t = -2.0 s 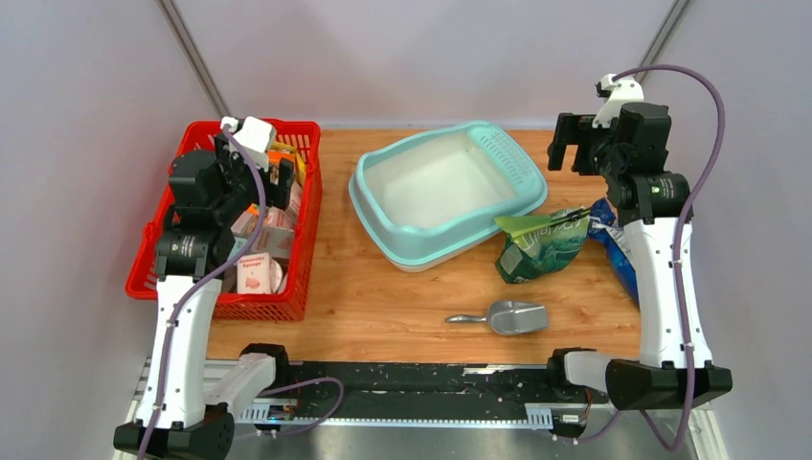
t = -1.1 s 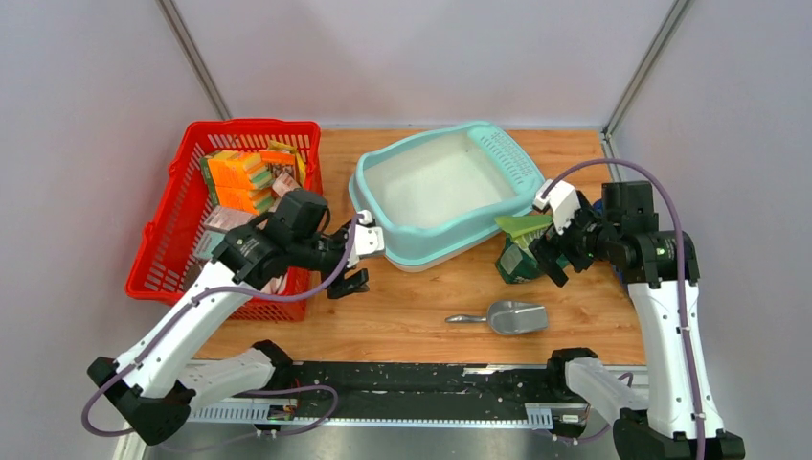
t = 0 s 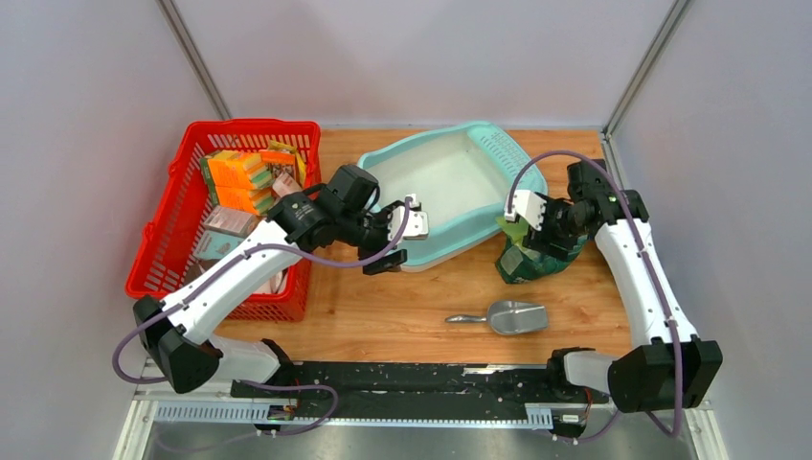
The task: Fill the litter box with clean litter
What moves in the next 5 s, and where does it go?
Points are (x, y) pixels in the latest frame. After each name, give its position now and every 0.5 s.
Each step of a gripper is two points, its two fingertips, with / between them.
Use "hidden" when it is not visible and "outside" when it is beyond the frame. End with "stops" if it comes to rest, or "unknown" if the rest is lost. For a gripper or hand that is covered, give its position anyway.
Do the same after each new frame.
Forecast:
green litter bag: (542, 244) (538, 246) (495, 272) stops
black bag clip: hidden hidden hidden hidden hidden hidden (577, 233) (569, 249) (562, 260) (558, 265) (556, 268)
robot's left gripper: (400, 242)/(401, 270) (393, 240)/(394, 269) (392, 242)/(392, 271) (405, 240)/(405, 269) (410, 237)/(410, 266) (411, 235)/(412, 264) (417, 226)/(420, 255) (416, 220)/(421, 248) (419, 224)/(425, 251) (433, 205)/(441, 231) (432, 212)/(439, 235)
robot's right gripper: (542, 251)/(547, 226) (531, 235)/(531, 235) (491, 260)/(492, 240) (517, 267)/(517, 232) (523, 260)/(521, 240) (526, 241)/(526, 239) (576, 210)/(577, 209) (567, 246)/(569, 246) (560, 255)/(569, 254) (549, 207)/(577, 203) (514, 227)/(528, 232)

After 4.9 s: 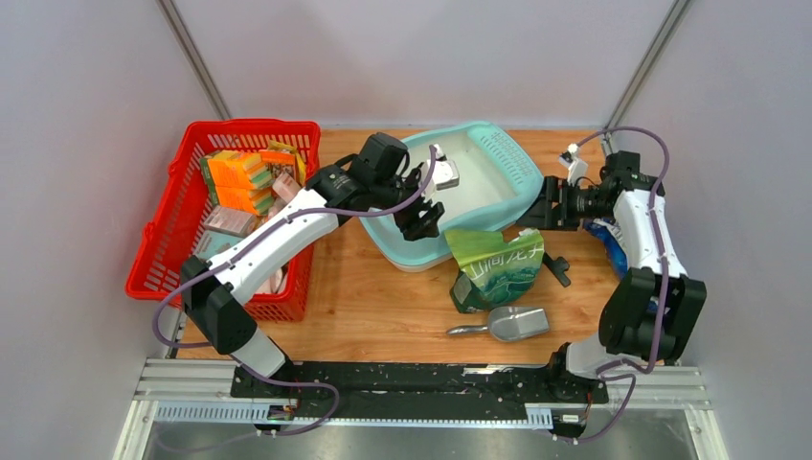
robot's left gripper: (432, 211)/(439, 235) (434, 216)/(442, 239) (448, 223)/(459, 241) (454, 236)/(456, 238) (468, 215)/(468, 215) (458, 207)/(461, 215) (437, 207)/(450, 227) (435, 211)/(447, 231) (441, 212)/(452, 231) (456, 197)/(467, 218) (472, 200)/(478, 217)
robot's right gripper: (517, 223)/(535, 225) (497, 227)/(502, 223) (497, 218)/(502, 209) (504, 224)/(518, 208) (511, 219)/(533, 207) (507, 219)/(529, 210) (497, 223)/(508, 219) (477, 234)/(481, 227) (480, 235)/(480, 235) (489, 207)/(489, 207) (495, 224)/(495, 224)

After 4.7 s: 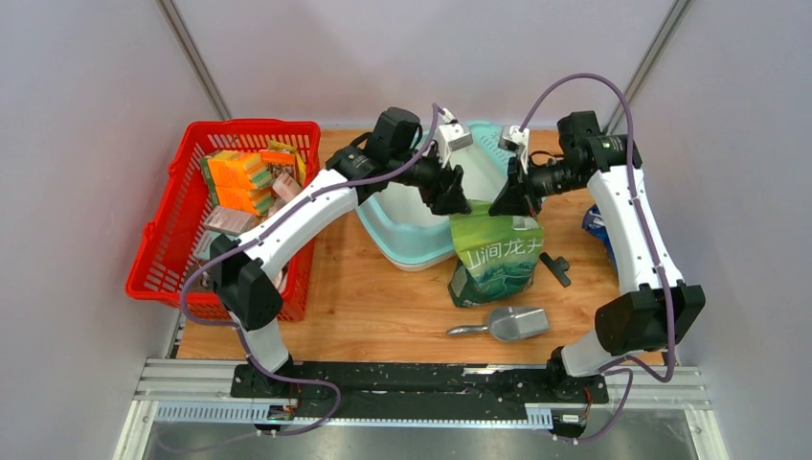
robot's left gripper: (464, 193)/(472, 211) (477, 209)/(482, 227) (479, 231)/(479, 231) (474, 232)/(474, 232) (478, 235)/(478, 235) (478, 234)/(478, 234) (480, 234)/(480, 234) (485, 226)/(485, 226) (488, 223)/(488, 223) (485, 219)/(485, 219) (476, 220)/(476, 220)
robot's right gripper: (491, 211)/(491, 211) (497, 228)/(497, 228) (497, 222)/(499, 219) (528, 204)/(556, 194) (527, 223)/(556, 214) (525, 237)/(556, 230) (549, 235)/(577, 229) (554, 233)/(554, 233) (561, 234)/(581, 231) (555, 225)/(577, 221) (544, 221)/(565, 216)

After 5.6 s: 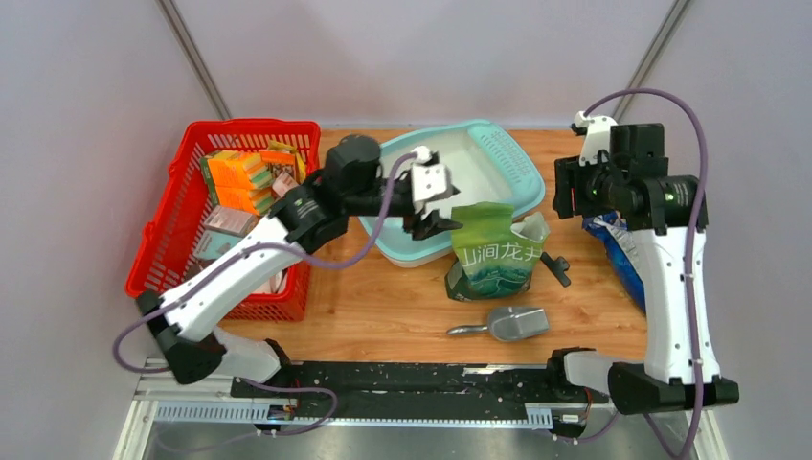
metal scoop: (507, 324) (507, 324) (507, 324) (507, 324) (506, 323) (506, 323) (506, 323) (504, 329) (502, 338) stops
robot's left gripper: (460, 195)/(463, 226) (447, 302)/(442, 324) (496, 295)/(500, 310) (504, 310)/(507, 320) (506, 326)/(506, 326) (506, 289)/(509, 304) (490, 301)/(495, 319) (497, 316)/(498, 317) (497, 320)/(498, 326) (523, 312)/(518, 329) (505, 330)/(504, 335)
robot's right gripper: (555, 205)/(582, 200) (547, 204)/(577, 198) (560, 203)/(593, 198) (566, 211)/(600, 205) (570, 206)/(605, 201) (589, 180)/(630, 178) (580, 189)/(620, 186) (578, 203)/(619, 198) stops

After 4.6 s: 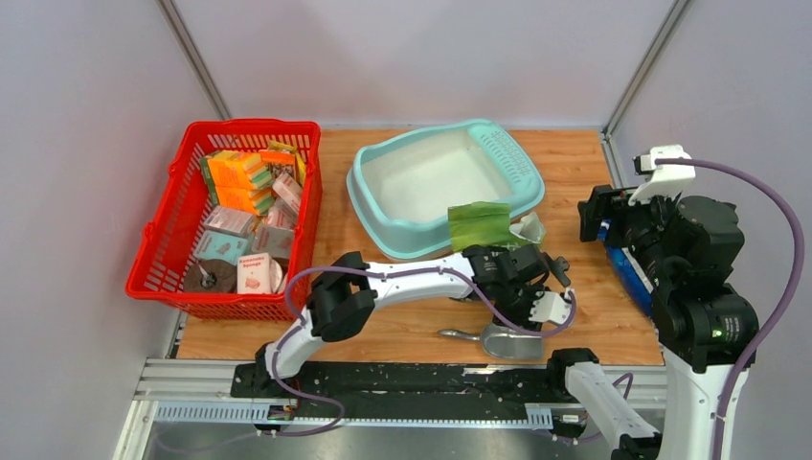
metal scoop: (501, 342) (501, 343) (480, 214) (390, 98) (358, 86) (350, 89) (369, 133) (390, 160) (399, 169) (407, 168) (426, 150)
robot's left gripper: (522, 315)/(517, 331) (507, 333)/(507, 333) (515, 240)/(515, 240) (369, 70)/(369, 70) (351, 99)/(351, 99) (345, 101)/(345, 101) (333, 142)/(352, 151) (360, 141)/(366, 170) (395, 139)/(393, 155) (391, 150)/(391, 150) (411, 138)/(411, 138)
robot's right gripper: (581, 202)/(623, 197) (583, 201)/(626, 196) (603, 122)/(656, 117) (494, 106)/(529, 96) (382, 154)/(411, 134) (356, 155)/(368, 147) (407, 186)/(411, 181) (431, 201)/(434, 195) (430, 202)/(433, 196) (435, 182)/(455, 155) (469, 142)/(491, 126)

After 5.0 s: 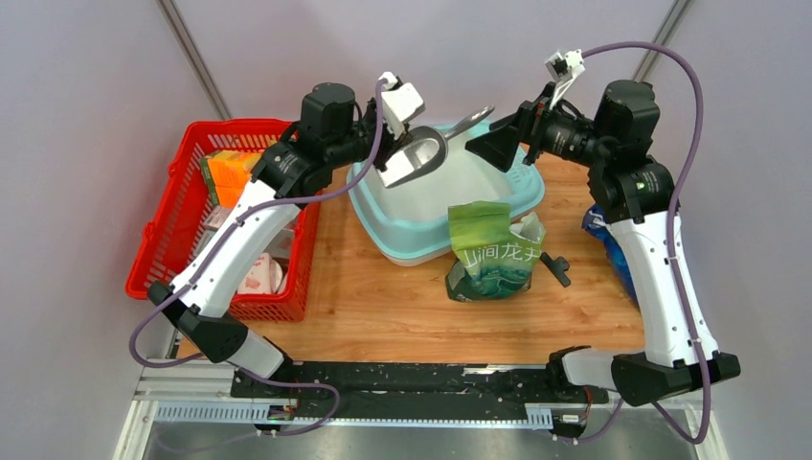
metal scoop: (426, 150) (431, 156) (433, 156) (433, 155) (480, 148) (523, 155) (545, 193) (544, 191) (543, 188) (544, 202) (543, 218)
robot's left gripper: (412, 138)/(412, 138) (421, 146)/(421, 146) (424, 145)/(424, 145) (424, 144)/(424, 144) (421, 133)/(433, 152) (456, 182)/(458, 209) (475, 218)/(475, 222) (475, 218)/(475, 218) (474, 214)/(474, 214) stops
robot's right gripper: (469, 142)/(491, 126) (457, 130)/(473, 121) (457, 129)/(466, 124) (458, 132)/(463, 129) (474, 123)/(479, 121) (543, 141)/(551, 137) (549, 177)/(557, 171) (547, 179)/(554, 172) (546, 178)/(552, 170) (547, 196)/(553, 187) (545, 208)/(551, 200)

